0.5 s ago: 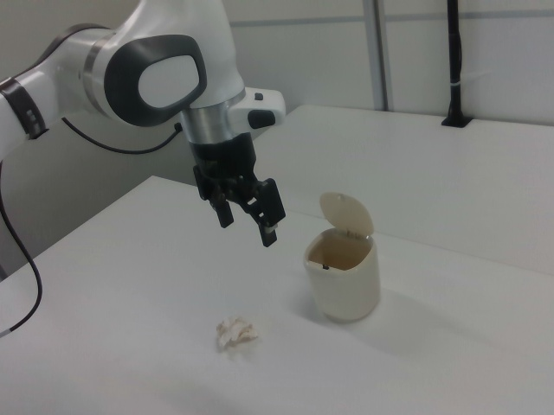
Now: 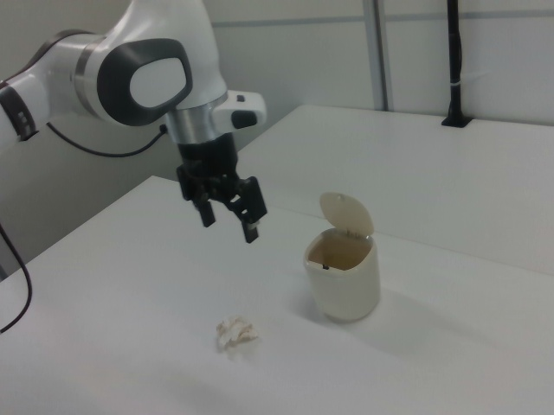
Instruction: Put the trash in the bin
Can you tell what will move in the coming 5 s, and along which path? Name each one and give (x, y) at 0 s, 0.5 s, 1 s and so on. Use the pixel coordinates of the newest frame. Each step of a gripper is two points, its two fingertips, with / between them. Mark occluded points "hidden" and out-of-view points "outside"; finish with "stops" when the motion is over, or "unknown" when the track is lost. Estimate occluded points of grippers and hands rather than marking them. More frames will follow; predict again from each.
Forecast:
crumpled white paper: (236, 333) (236, 333) (236, 333) (236, 333) (238, 334) (255, 317) (284, 287) (313, 258) hidden hidden hidden
gripper: (252, 240)/(213, 226) (227, 265)/(196, 253) (235, 305)/(209, 294) (238, 328)/(212, 319) (247, 343)/(221, 334) (248, 328)/(236, 324) (261, 270)/(258, 269) (303, 248)/(301, 247) (321, 264)/(307, 251) (314, 262)/(292, 242) (271, 257)/(241, 243)

